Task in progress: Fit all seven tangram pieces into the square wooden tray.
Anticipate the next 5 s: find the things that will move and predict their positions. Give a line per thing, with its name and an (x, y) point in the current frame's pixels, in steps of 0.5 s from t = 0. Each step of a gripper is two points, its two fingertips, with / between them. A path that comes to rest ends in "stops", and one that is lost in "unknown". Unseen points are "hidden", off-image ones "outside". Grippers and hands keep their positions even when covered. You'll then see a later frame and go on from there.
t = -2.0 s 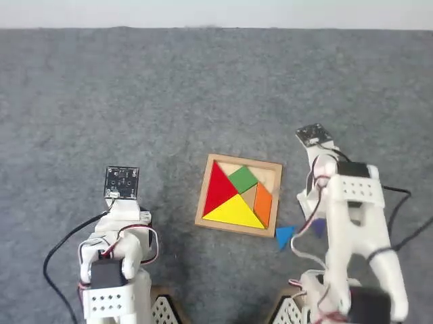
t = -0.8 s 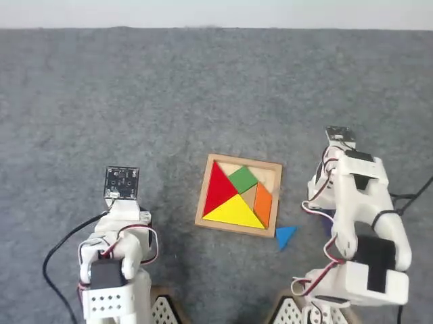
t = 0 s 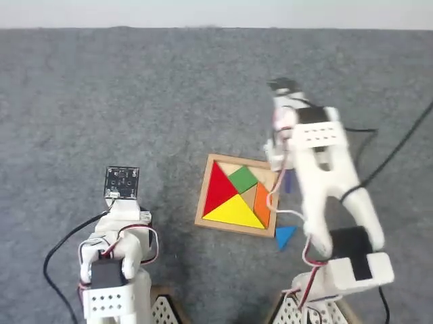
purple triangle piece: (293, 178) (274, 178) (261, 182) (260, 182) (261, 181) (264, 178) stops
right gripper: (283, 170)/(300, 167) (263, 173)/(279, 166) (250, 180)/(264, 170) (249, 181)/(263, 170) (251, 179)/(268, 167) (262, 170)/(277, 160) (278, 198)/(294, 189) (286, 231)/(299, 219) (284, 239)/(296, 226) (281, 242)/(293, 229) (279, 243)/(290, 232)

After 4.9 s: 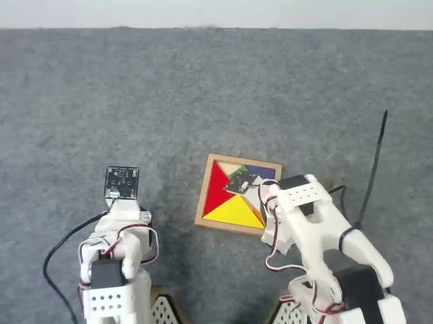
blue triangle piece: hidden (290, 209) (290, 210) (290, 211) (291, 213) (290, 210) (277, 189) (259, 172) (241, 164) hidden hidden
right gripper: (279, 244)/(290, 232) (300, 228)/(313, 221) (303, 214)/(319, 208) (289, 212)/(305, 204) (282, 214)/(299, 205) (281, 212)/(295, 204) (270, 188)/(282, 181) (250, 168)/(261, 161) (234, 163)/(244, 155) (230, 165)/(237, 155) (232, 169)/(239, 159)

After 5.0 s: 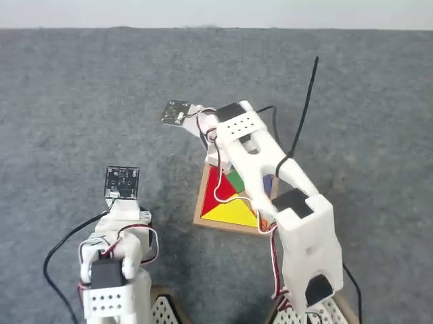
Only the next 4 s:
right gripper: (232, 169)/(239, 159) (235, 169)/(241, 157) (238, 170)/(242, 158) (231, 171)/(234, 157) (249, 188)/(255, 176) (268, 205)/(275, 196) (287, 222)/(296, 216) (304, 235)/(311, 231) (306, 236)/(314, 232)

